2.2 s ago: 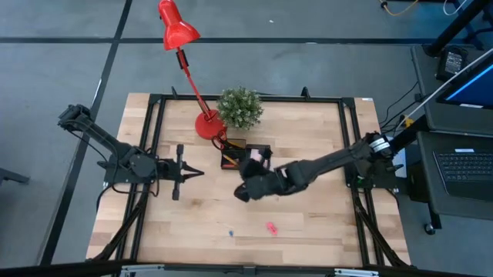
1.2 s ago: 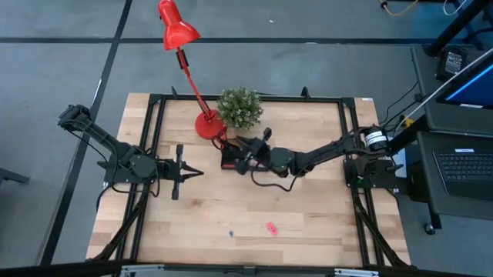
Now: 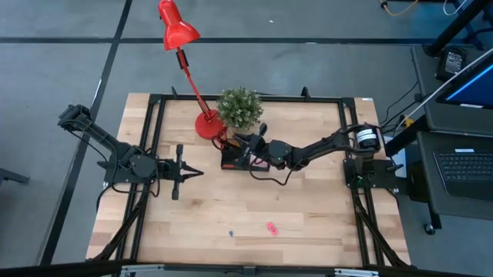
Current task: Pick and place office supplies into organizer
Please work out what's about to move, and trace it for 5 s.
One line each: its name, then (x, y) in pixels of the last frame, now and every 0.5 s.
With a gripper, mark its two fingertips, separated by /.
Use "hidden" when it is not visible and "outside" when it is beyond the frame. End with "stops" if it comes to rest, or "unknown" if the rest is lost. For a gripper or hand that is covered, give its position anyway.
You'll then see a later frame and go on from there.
robot's left gripper: (204, 173)/(204, 173) (204, 173)/(204, 173) (204, 173)/(204, 173) (204, 173)/(204, 173) (204, 174)/(204, 174) (203, 184)/(203, 184) stops
robot's right gripper: (233, 136)/(233, 134) (232, 140)/(233, 138) (232, 141)/(233, 139) (229, 144)/(232, 139) (235, 155)/(239, 146) (255, 193)/(256, 185) (268, 218)/(271, 210) (272, 229)/(275, 223) (272, 231)/(276, 226) (268, 235)/(272, 229) (269, 234)/(273, 228)

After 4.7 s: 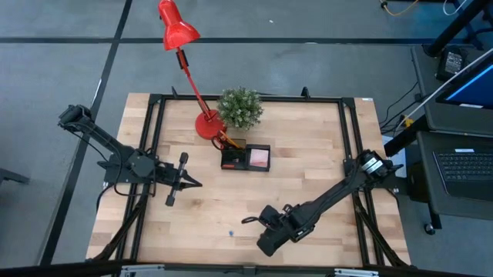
robot's left gripper: (202, 186)/(202, 186) (202, 186)/(202, 186) (202, 186)/(202, 186) (202, 186)/(202, 186) (202, 186)/(202, 186) (202, 186)/(202, 186) (202, 186)/(202, 186) (202, 186)/(202, 186) (202, 185)/(202, 186) (205, 179)/(204, 184) (216, 182)/(215, 187)
robot's right gripper: (268, 234)/(272, 229) (268, 233)/(273, 226) (269, 232)/(276, 223) (272, 232)/(279, 223) (275, 233)/(281, 224) (276, 229)/(280, 224) (276, 228)/(278, 224) (270, 226)/(272, 222) (256, 217)/(258, 213) (249, 202)/(250, 198) (241, 197)/(242, 192)

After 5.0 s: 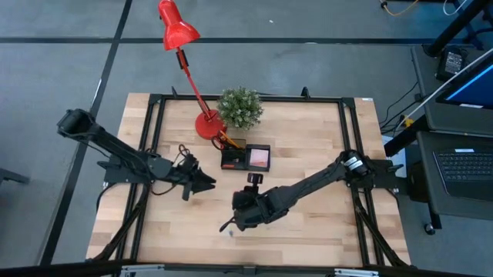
pink eraser: hidden (237, 192) (237, 192) (237, 192) (236, 191) (235, 190) (234, 189) (234, 189) (234, 188) (235, 182) (233, 174)
robot's left gripper: (216, 182)/(215, 187) (227, 188)/(227, 193) (231, 187)/(231, 191) (231, 187)/(231, 192) (232, 187)/(232, 192) (234, 188)/(235, 193) (234, 189)/(234, 193) (234, 190)/(234, 191) (234, 191)/(234, 191) (236, 184)/(236, 185) (232, 167)/(232, 168)
robot's right gripper: (241, 197)/(242, 192) (239, 193)/(239, 189) (239, 194)/(239, 189) (239, 194)/(239, 189) (238, 194)/(239, 189) (236, 193)/(237, 188) (236, 191)/(237, 187) (236, 191)/(237, 187) (235, 194)/(236, 189) (241, 195)/(244, 184) (252, 194)/(252, 193)

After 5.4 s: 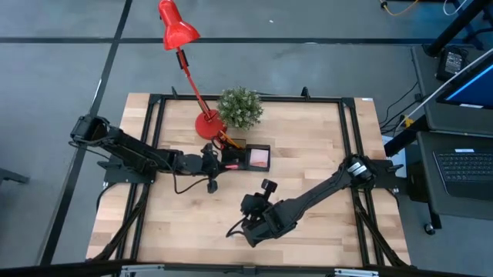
robot's left gripper: (231, 168)/(231, 168) (229, 165)/(229, 165) (228, 164)/(228, 165) (230, 163)/(230, 164) (231, 161)/(232, 167) (228, 176)/(229, 183) (221, 211)/(221, 218) (229, 237)/(230, 245) (231, 237)/(233, 245) (228, 228)/(230, 239) (229, 226)/(231, 236)
robot's right gripper: (249, 195)/(249, 195) (242, 201)/(242, 201) (245, 195)/(245, 195) (245, 193)/(245, 193) (245, 193)/(245, 193) (245, 195)/(245, 195) (247, 204)/(247, 204) (251, 220)/(251, 220) (256, 229)/(256, 229) stops

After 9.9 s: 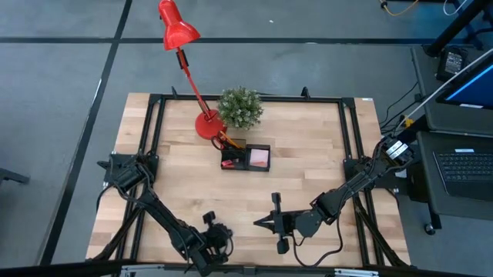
robot's left gripper: (230, 230)/(231, 232) (228, 218)/(229, 220) (221, 201)/(222, 203) (223, 187)/(224, 189) (231, 176)/(232, 178) (234, 166)/(235, 168) (235, 162)/(236, 165) (233, 162)/(233, 164) stops

